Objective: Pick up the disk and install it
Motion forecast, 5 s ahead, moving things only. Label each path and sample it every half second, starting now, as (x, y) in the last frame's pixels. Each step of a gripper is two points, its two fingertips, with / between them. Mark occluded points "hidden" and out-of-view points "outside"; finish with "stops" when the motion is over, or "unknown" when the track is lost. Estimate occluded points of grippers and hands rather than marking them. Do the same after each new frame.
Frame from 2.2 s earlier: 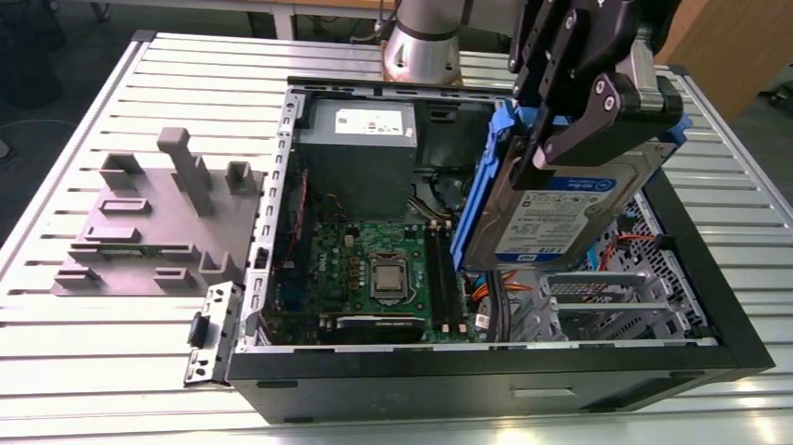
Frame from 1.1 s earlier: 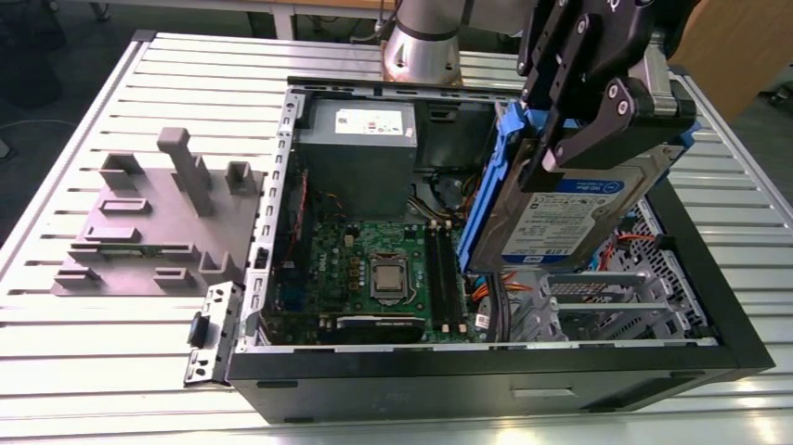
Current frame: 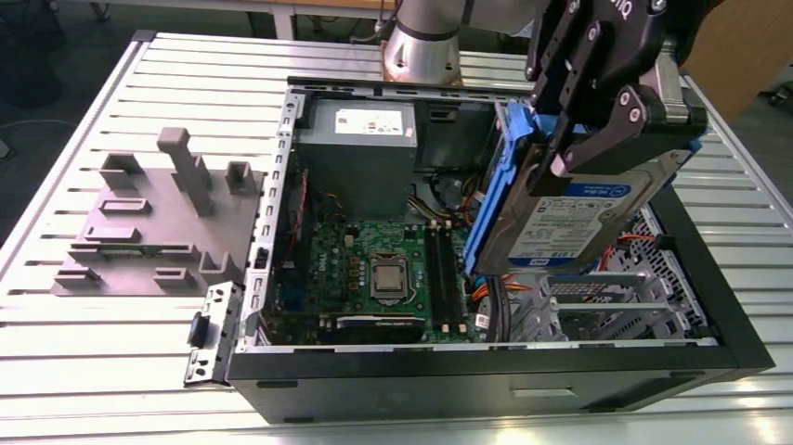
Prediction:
hard disk in blue caddy: (572, 199) (585, 202) (596, 203) (611, 206) (621, 209) (627, 211) (634, 214) (638, 215) (640, 216) stops
gripper: (530, 158)/(540, 187) (542, 161)/(553, 190) (556, 163)/(568, 192) (569, 165)/(582, 194) (582, 167)/(595, 196) (592, 170)/(606, 198) (598, 172)/(613, 200) (604, 173)/(619, 202) (606, 174)/(621, 202) stops

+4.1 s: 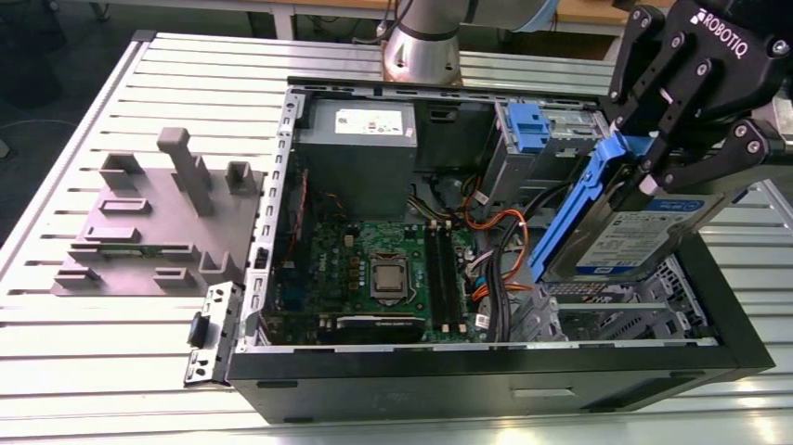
hard disk in blue caddy: (641, 216) (642, 217) (644, 219) (646, 220) (648, 221) (652, 223) (657, 224) stops
gripper: (606, 174)/(621, 202) (607, 176)/(622, 204) (609, 179)/(624, 208) (611, 180)/(626, 209) (616, 181)/(631, 210) (622, 182)/(638, 211) (628, 184)/(643, 213) stops

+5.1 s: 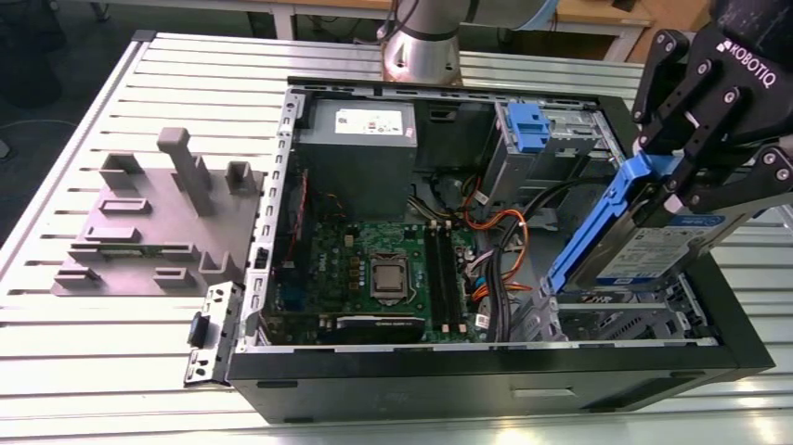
hard disk in blue caddy: (658, 229) (657, 231) (655, 234) (654, 236) (653, 239) (653, 239) (653, 240) (652, 241) (651, 244) (649, 246) (640, 256)
gripper: (629, 190)/(645, 219) (630, 192)/(645, 221) (629, 195)/(644, 224) (626, 199)/(641, 227) (626, 201)/(641, 229) (626, 202)/(641, 230) (627, 204)/(642, 232) (627, 207)/(643, 236) (627, 210)/(642, 240) stops

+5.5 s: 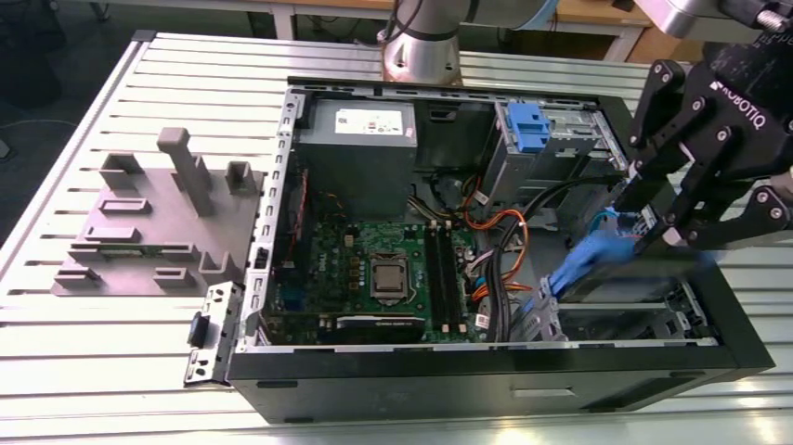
hard disk in blue caddy: (616, 281) (598, 298) (587, 308) stops
gripper: (627, 214)/(643, 244) (622, 209)/(645, 253) (617, 217)/(638, 261) (614, 234)/(626, 260) (612, 252)/(613, 255) (607, 259)/(607, 260) (602, 265)/(602, 265) (598, 269)/(598, 270) stops

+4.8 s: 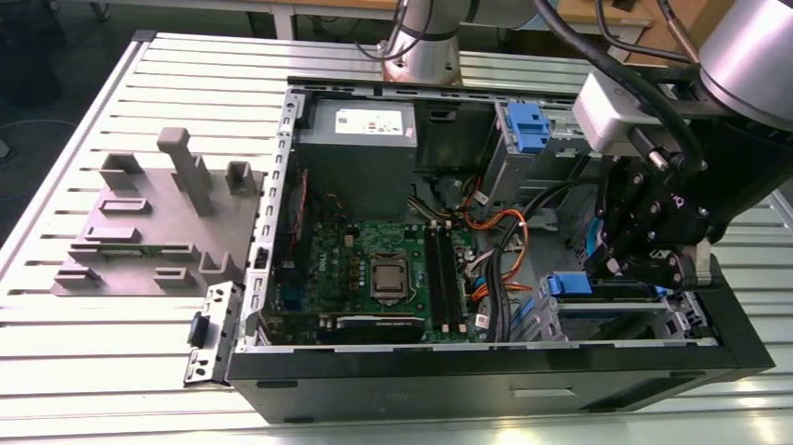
gripper: (596, 272)/(596, 272) (604, 272)/(605, 272) (615, 272)/(616, 272) (628, 272)/(628, 273) (641, 272)/(641, 273) (652, 273)/(652, 274) (654, 273)/(655, 274) (655, 272)/(656, 273) (657, 270)/(657, 271) (661, 267)/(662, 267) (664, 264)/(664, 265)

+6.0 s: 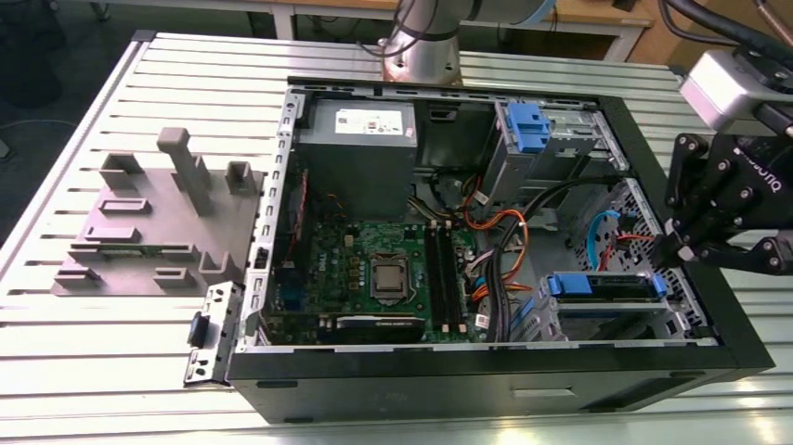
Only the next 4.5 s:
gripper: (663, 261)/(663, 262) (662, 257)/(662, 258) (665, 253)/(665, 254) (669, 252)/(670, 253) (671, 251)/(671, 252) (671, 251)/(671, 252) (671, 251)/(671, 252) (676, 251)/(676, 252) (679, 251)/(679, 252) (677, 248)/(682, 256)

